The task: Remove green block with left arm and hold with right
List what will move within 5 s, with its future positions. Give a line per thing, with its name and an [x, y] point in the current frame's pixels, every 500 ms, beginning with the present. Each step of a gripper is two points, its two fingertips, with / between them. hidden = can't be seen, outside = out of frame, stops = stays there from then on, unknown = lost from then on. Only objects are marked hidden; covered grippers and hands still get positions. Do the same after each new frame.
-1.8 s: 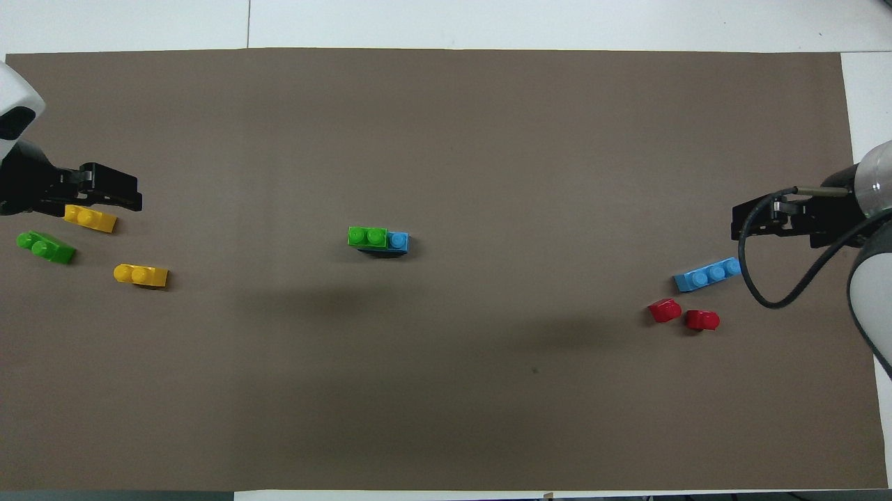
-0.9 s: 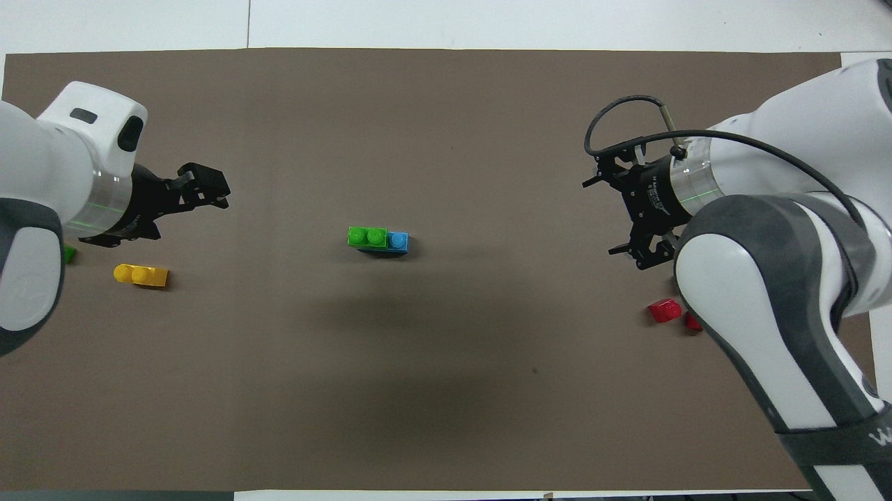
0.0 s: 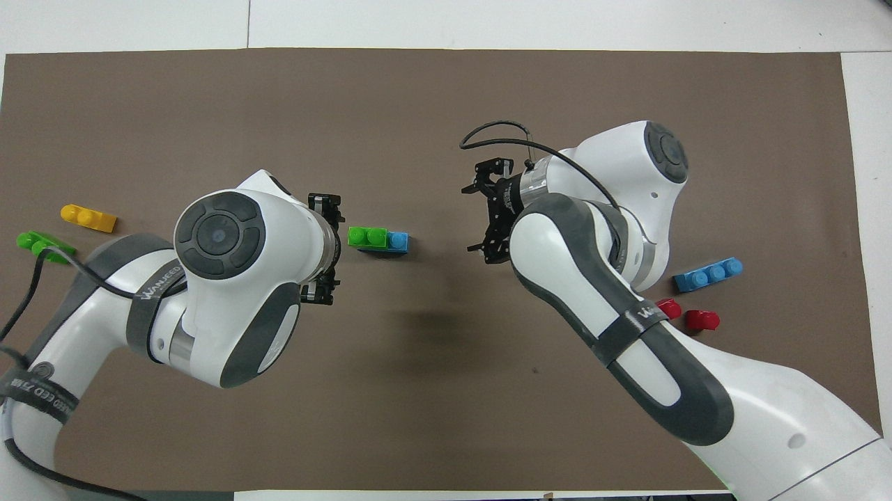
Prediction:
green block: [368, 238] [368, 238] [368, 238] [368, 238] [368, 238] [368, 238] [366, 245] [367, 246] [369, 241] [345, 231] [285, 209]
long blue block: [382, 244] [382, 244] [382, 244] [382, 244] [382, 244] [382, 244] [381, 249] [383, 248] [385, 244] [389, 241] [432, 220]
robot's left gripper: [335, 219]/[331, 276] [342, 206]/[348, 259] [347, 210]/[353, 260] [348, 210]/[355, 259] [348, 209]/[355, 259] [351, 208]/[357, 258] [352, 209]/[358, 258] [353, 219]/[355, 251] [356, 227]/[357, 246] [338, 219]/[338, 239] [270, 194]/[268, 215]
robot's right gripper: [472, 246]/[465, 194] [440, 254]/[438, 203] [418, 267]/[417, 218] [410, 272]/[410, 224] [406, 272]/[405, 228] [404, 269]/[403, 234] [402, 261]/[402, 244] [404, 258]/[403, 240] [406, 254]/[406, 236] [405, 255]/[405, 237] [450, 232]/[449, 215]

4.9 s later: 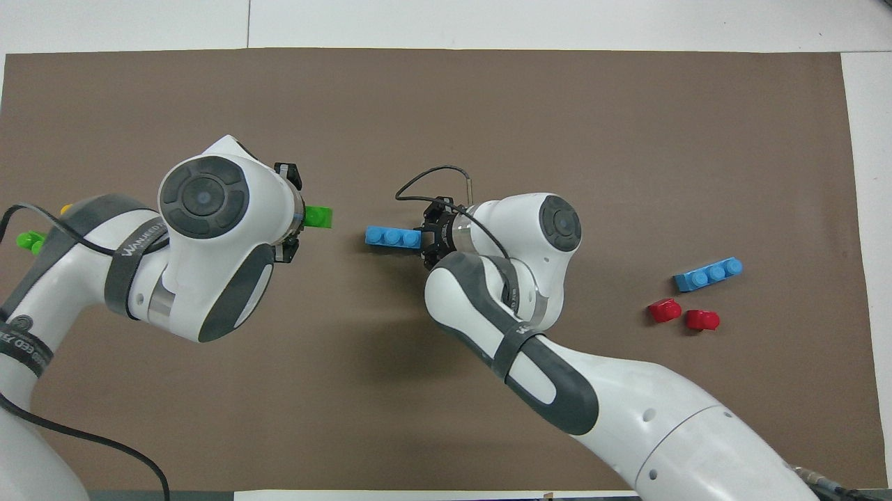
green block: [311, 216] [216, 202] [184, 200] [171, 191] [173, 184] stops
long blue block: [394, 238] [557, 189] [615, 206] [643, 216] stops
robot's left gripper: [289, 200]/[288, 221] [206, 185]/[201, 205] [170, 184]/[162, 203] [169, 176]/[160, 192] [165, 166]/[156, 182] [173, 159]/[158, 185] [166, 142]/[140, 184] [143, 152]/[100, 191] [114, 184]/[48, 208] [88, 229]/[12, 245] [68, 232]/outside
robot's right gripper: [424, 246]/[423, 229] [577, 200]/[573, 182] [645, 214]/[641, 197] [665, 226]/[661, 209] [665, 231]/[659, 204] [689, 225]/[672, 176] [773, 211]/[716, 185] [803, 229]/[730, 227] [821, 239]/[744, 236] stops

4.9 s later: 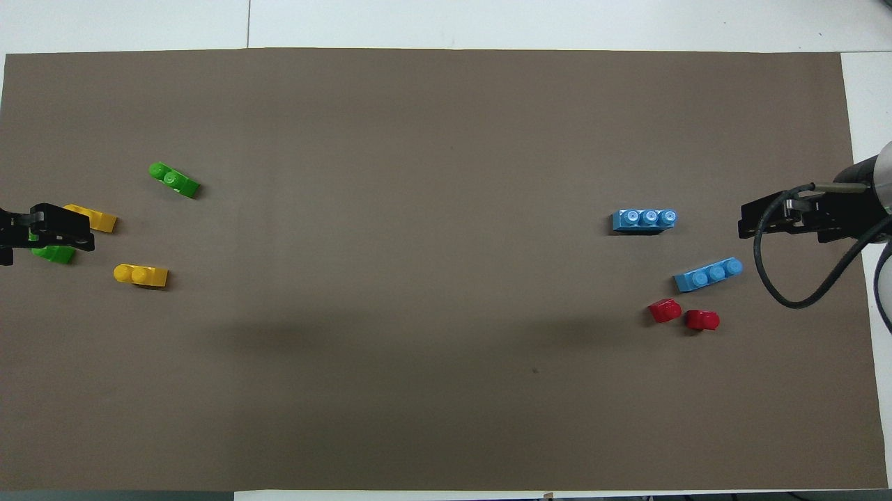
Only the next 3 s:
robot's left gripper: [76, 238]/outside [71, 224]/outside [90, 225]/[10, 230] stops

